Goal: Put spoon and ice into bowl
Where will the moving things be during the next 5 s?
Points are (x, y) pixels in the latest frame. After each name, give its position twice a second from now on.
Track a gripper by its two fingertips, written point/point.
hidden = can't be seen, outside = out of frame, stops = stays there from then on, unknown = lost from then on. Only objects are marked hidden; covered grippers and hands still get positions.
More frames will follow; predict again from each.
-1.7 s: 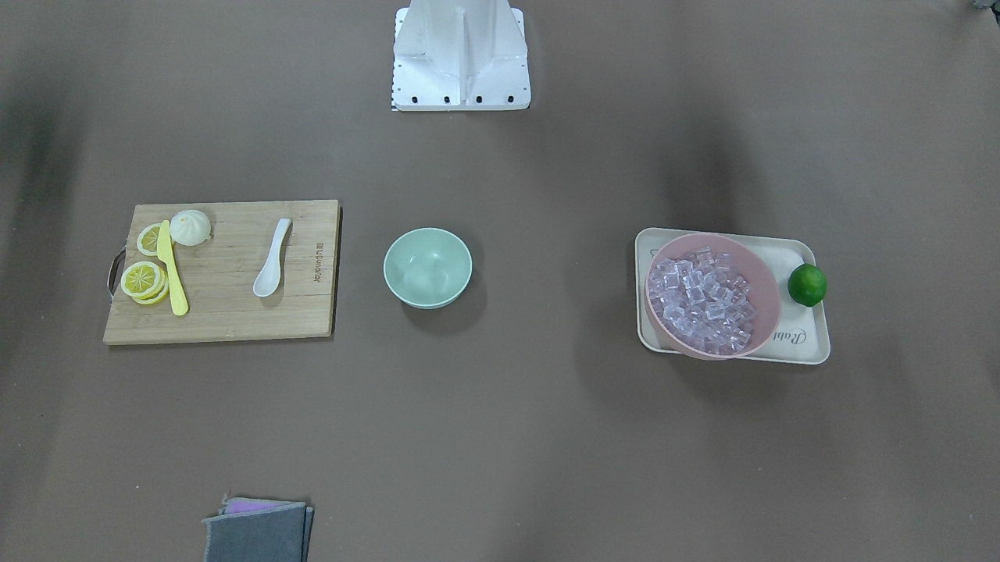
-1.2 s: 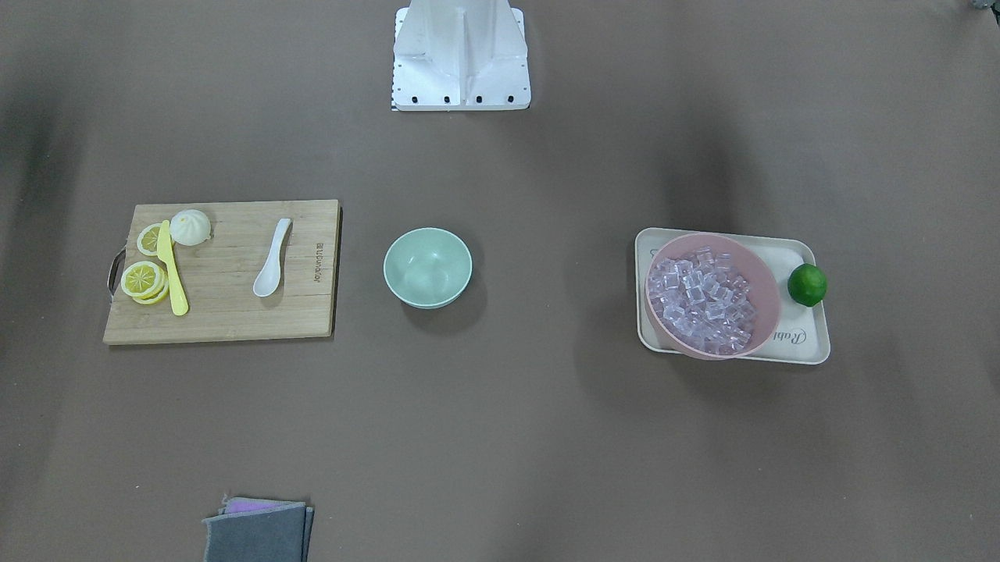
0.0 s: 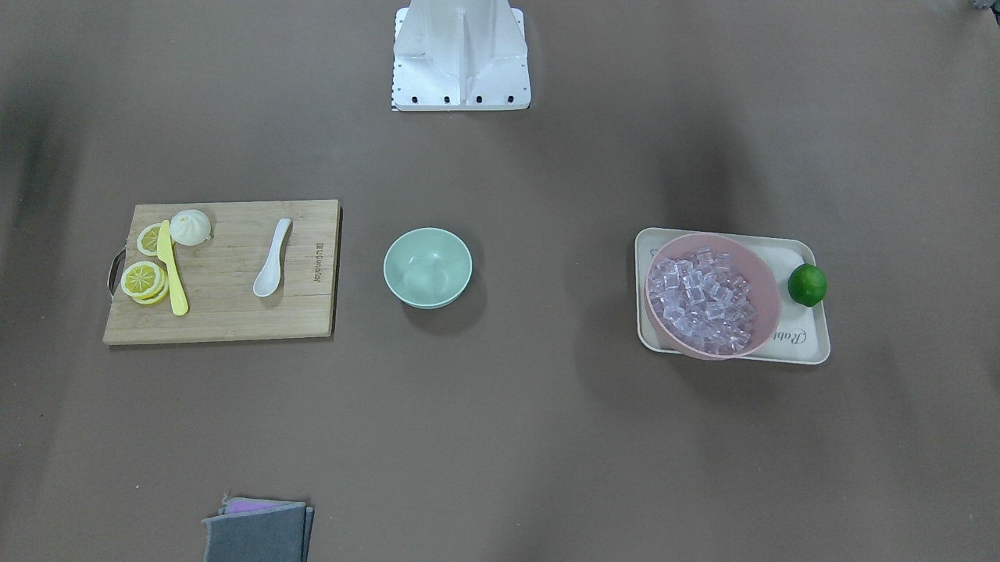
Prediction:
robot's left gripper: outside outside outside outside outside outside outside outside outside/(975, 268) (985, 296)/(914, 279) (868, 308)/(799, 301)

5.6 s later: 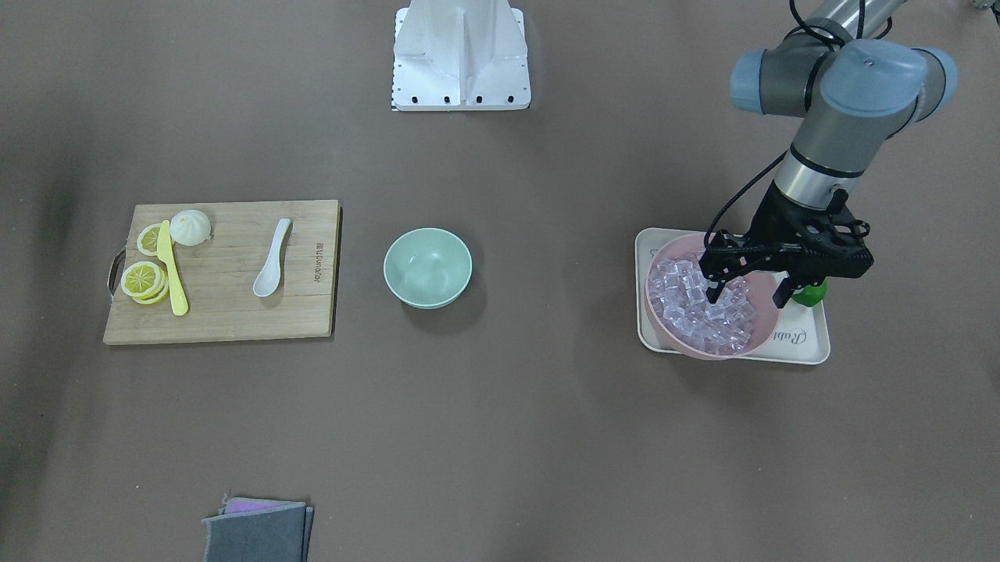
clear ice cube: (714, 308) (714, 308) (714, 308) (714, 308) (714, 308) (714, 308) (714, 308) (716, 306) (718, 303) (719, 301) (690, 296)
robot's left gripper: (776, 306)/(713, 301) (751, 307)/(691, 302) (739, 313)/(690, 309) (740, 313)/(695, 309) (736, 314)/(702, 312) (725, 311)/(704, 310) (720, 310)/(704, 309) (729, 311)/(712, 309) (733, 306)/(716, 304) (727, 304)/(709, 302) (703, 299)/(686, 297)
robot's right gripper: outside (67, 263)/(10, 267) (136, 258)/(80, 258) (193, 253)/(138, 252) (236, 248)/(181, 247) (247, 246)/(192, 245) (258, 244)/(204, 242) (279, 236)/(225, 236) (297, 230)/(246, 229) (289, 238)/(242, 239) (290, 249)/(248, 250)

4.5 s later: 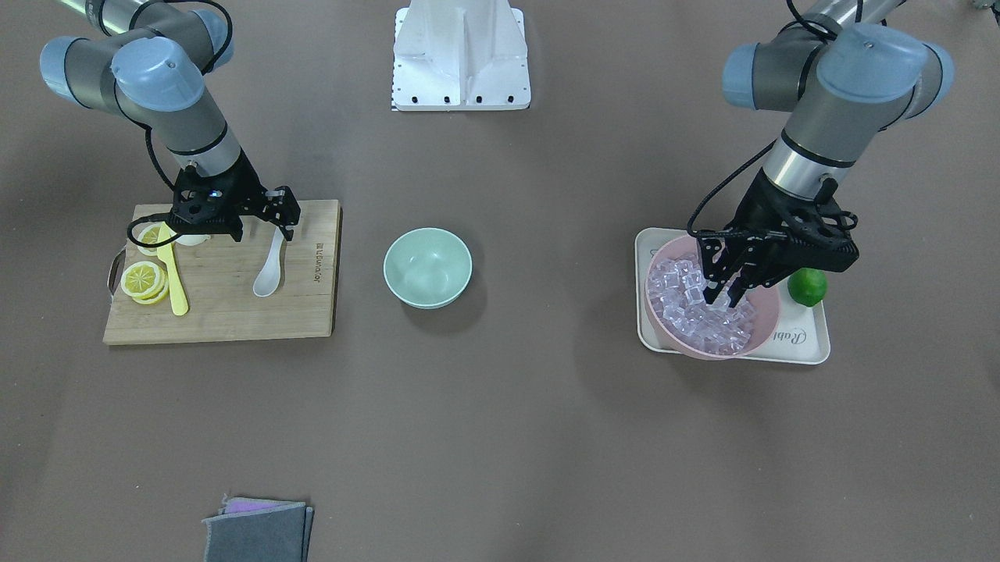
white spoon: (272, 261) (272, 261) (272, 261) (271, 261) (267, 262) (276, 256) (286, 251) (301, 249) (333, 248) (382, 247) (403, 249)
clear ice cube: (720, 301) (691, 296) (634, 282) (578, 268) (560, 261) (489, 251) (432, 247) (442, 264) (444, 275) (438, 280) (436, 281)
robot's left gripper: (727, 304)/(709, 302) (705, 299)/(688, 297) (626, 280)/(609, 278) (585, 269)/(569, 267) (569, 263)/(553, 262) (501, 242)/(485, 240) (429, 252)/(413, 251) (429, 264)/(406, 262) (511, 271)/(448, 260) (670, 297)/(597, 280) (892, 298)/(813, 274)
robot's right gripper: (289, 238)/(242, 238) (290, 249)/(247, 250) (292, 254)/(253, 254) (287, 255)/(257, 255) (278, 255)/(268, 255) (281, 241)/(270, 240) (295, 238)/(284, 238) (301, 238)/(289, 237) (345, 232)/(333, 232) (393, 240)/(382, 240) (425, 228)/(414, 229)

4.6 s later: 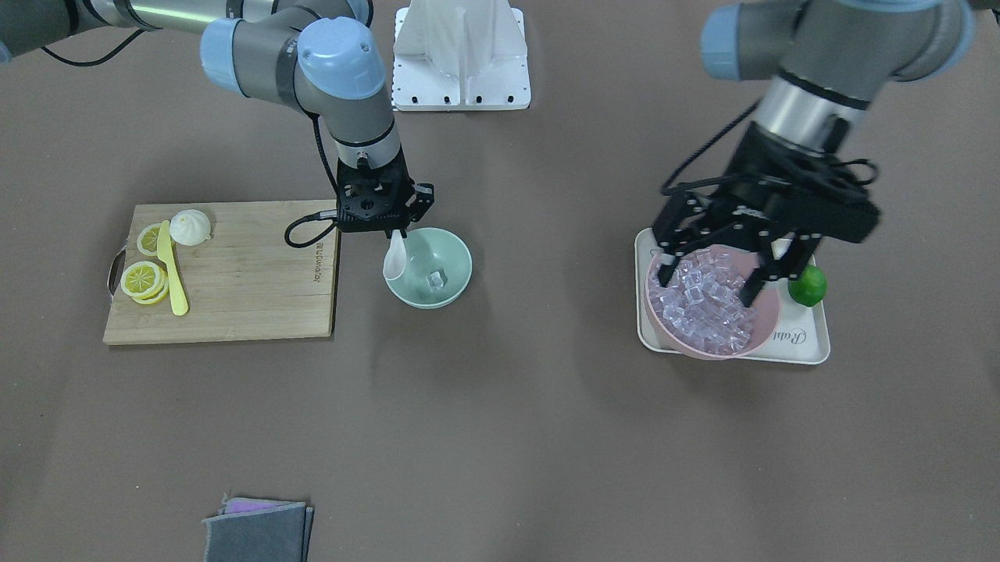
white spoon: (395, 247) (406, 249) (416, 252) (425, 254) stops
robot's left gripper: (736, 303)/(660, 284) (913, 296)/(834, 272) (942, 293)/(862, 271) outside/(920, 281) outside outside outside outside outside outside outside
robot's right gripper: (402, 237)/(391, 237) (432, 228)/(421, 229) (441, 236)/(429, 237) (407, 247)/(356, 252) (275, 250)/(207, 266) (184, 268)/(111, 279) (17, 249)/outside outside outside stops

